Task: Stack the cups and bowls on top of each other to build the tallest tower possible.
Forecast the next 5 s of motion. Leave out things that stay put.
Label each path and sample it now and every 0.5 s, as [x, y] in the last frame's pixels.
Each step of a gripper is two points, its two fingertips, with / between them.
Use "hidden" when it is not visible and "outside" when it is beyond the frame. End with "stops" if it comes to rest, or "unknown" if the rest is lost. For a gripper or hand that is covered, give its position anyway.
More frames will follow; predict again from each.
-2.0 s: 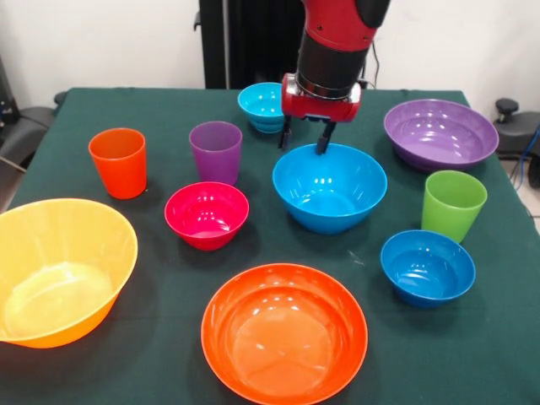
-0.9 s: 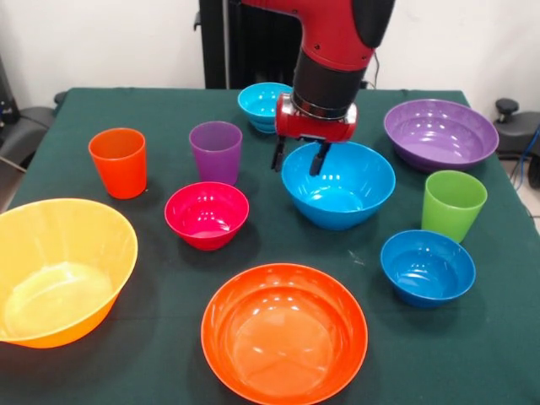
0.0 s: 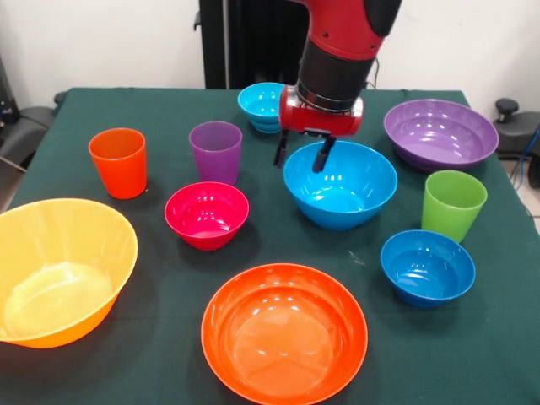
large blue bowl: [340, 184] [340, 184] [340, 184] [339, 185] [342, 185] [347, 186] [354, 188] [349, 191] [337, 191] [335, 186] [333, 181]
gripper: [314, 171]/[286, 167] [306, 172]/[278, 167] [300, 185]/[274, 181] [300, 188]/[274, 184] [295, 190]/[286, 188] [300, 190]/[295, 189] [309, 179]/[309, 179] [301, 181]/[301, 181] [277, 184]/[277, 184] [277, 177]/[277, 177] [281, 176]/[281, 176]

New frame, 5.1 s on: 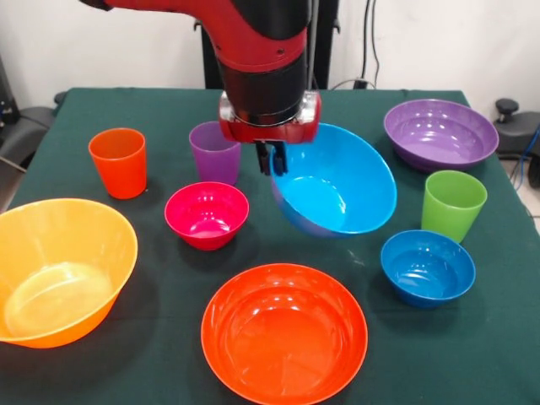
large blue bowl: [332, 180] [296, 170] [256, 166] [243, 172] [249, 176] [252, 177] [254, 180] [253, 185] [245, 188] [240, 185] [237, 181]
gripper: [277, 174]/[277, 174] [243, 164]/[243, 164] [197, 158]/[197, 158] [189, 166]/[189, 166] [198, 173]/[198, 173] [200, 176]/[200, 176] [203, 180]/[203, 180] [201, 182]/[201, 182] [193, 185]/[193, 185] [187, 185]/[187, 185] [185, 182]/[185, 182]

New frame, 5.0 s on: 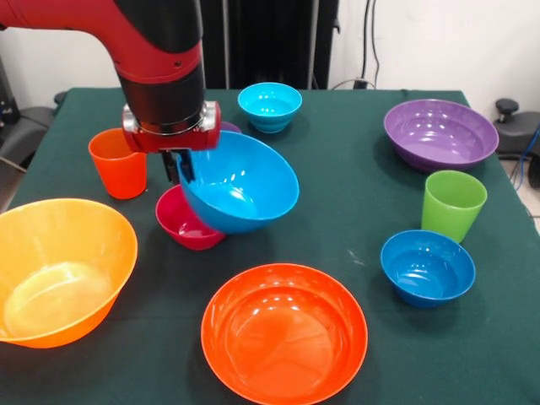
large blue bowl: [237, 181] [246, 175] [242, 172] [240, 174] [252, 180] [261, 185] [256, 185] [256, 180] [261, 171] [270, 165] [283, 150]
pink bowl: [197, 215] [200, 223] [200, 224] [197, 224] [189, 225] stops
gripper: [187, 181]/[187, 181] [196, 177]/[196, 177] [191, 174]/[191, 174] [190, 175]/[190, 175] [204, 183]/[204, 183] [209, 188]/[209, 188] [202, 184]/[202, 184] [206, 179]/[206, 179] [209, 174]/[209, 174] [218, 164]/[218, 164] [233, 150]/[233, 150]

